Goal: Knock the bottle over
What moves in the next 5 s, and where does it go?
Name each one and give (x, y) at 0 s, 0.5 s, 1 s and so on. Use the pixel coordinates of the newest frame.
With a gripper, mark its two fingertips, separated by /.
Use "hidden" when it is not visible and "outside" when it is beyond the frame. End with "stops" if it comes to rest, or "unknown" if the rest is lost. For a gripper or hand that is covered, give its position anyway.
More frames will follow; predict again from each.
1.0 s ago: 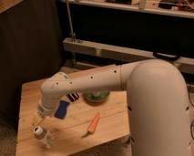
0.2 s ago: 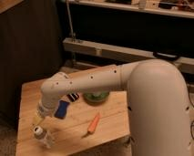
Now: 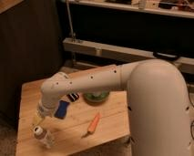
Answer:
small plastic bottle with white cap: (44, 137) (44, 137) (44, 137) (44, 137) (44, 137) (44, 137) (44, 137) (44, 137) (44, 137) (45, 137) (47, 135)
robot gripper: (31, 128)/(34, 130) (31, 128)/(34, 130) (31, 128)/(34, 130) (31, 123)/(34, 126) (30, 119)/(33, 121) (28, 114)/(31, 117) (35, 130)/(38, 132) (39, 147)/(42, 149) (28, 153)/(31, 154) (24, 151)/(27, 153) (27, 137)/(30, 140)

